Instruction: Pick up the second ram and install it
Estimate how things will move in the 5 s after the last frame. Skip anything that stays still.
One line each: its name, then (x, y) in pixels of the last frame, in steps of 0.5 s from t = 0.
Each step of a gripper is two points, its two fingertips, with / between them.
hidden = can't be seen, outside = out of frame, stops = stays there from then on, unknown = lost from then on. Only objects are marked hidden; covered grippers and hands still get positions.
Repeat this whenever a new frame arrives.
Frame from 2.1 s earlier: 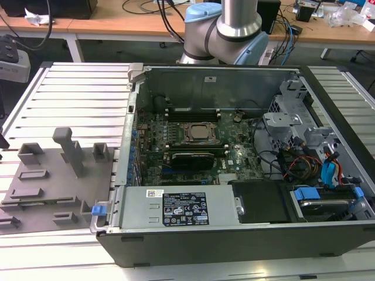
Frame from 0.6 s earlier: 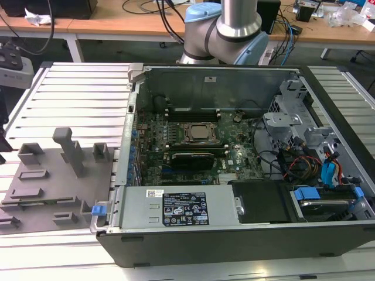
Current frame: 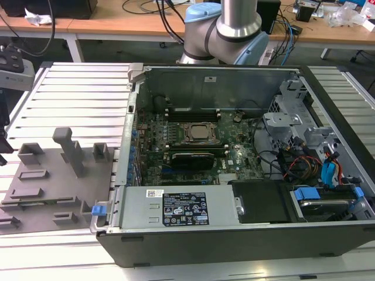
gripper: outside outside outside outside (0, 190)/outside (2, 191)/outside (3, 192)/outside (4, 192)/outside (5, 193)/(0, 205) (7, 195)/(2, 206) (10, 198)/(5, 210)

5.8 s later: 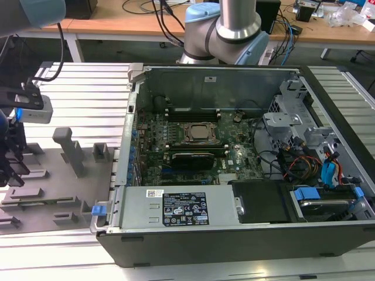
gripper: (14, 204)/(10, 215) (16, 205)/(11, 217) (17, 207)/(12, 218) (18, 209)/(14, 220) (20, 210)/(16, 222) (21, 211)/(17, 222) (22, 212)/(18, 223) (24, 213)/(20, 224) (25, 214)/(21, 225) (27, 216)/(23, 227) (30, 219)/(26, 230)

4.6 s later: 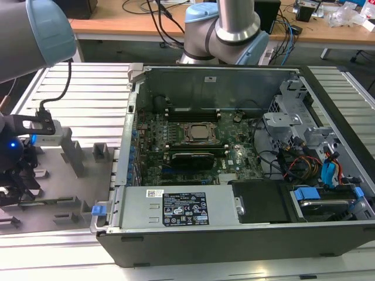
gripper: (28, 216)/(24, 227) (30, 220)/(27, 231) (33, 223)/(29, 233) (35, 224)/(32, 235) (35, 226)/(32, 233) (34, 229)/(33, 230) (34, 229)/(33, 230) (33, 228)/(33, 230) stops

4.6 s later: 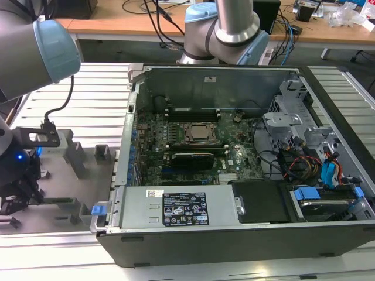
green RAM stick: (38, 201) (37, 200) (36, 200) (34, 198) (31, 194) (29, 192) (27, 190) (26, 188) (24, 185) (22, 182) (20, 180)
gripper: (31, 227)/(31, 229) (31, 226)/(30, 228) (30, 226)/(29, 227) (29, 225)/(28, 227) (25, 222)/(24, 224) (22, 220)/(21, 222) (20, 218)/(19, 220) (17, 216)/(17, 218) (14, 214)/(13, 215) (12, 212)/(11, 214) (9, 210)/(8, 211)

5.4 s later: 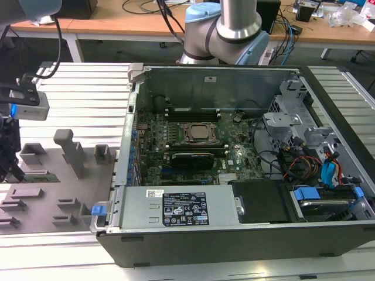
green RAM stick: (19, 179) (16, 176) (14, 172) (11, 169) (9, 166) (6, 162) (4, 159) (2, 155) (1, 151) (0, 147) (0, 145)
gripper: (7, 208)/(7, 210) (5, 206)/(4, 208) (1, 203)/outside outside outside outside outside outside outside outside outside

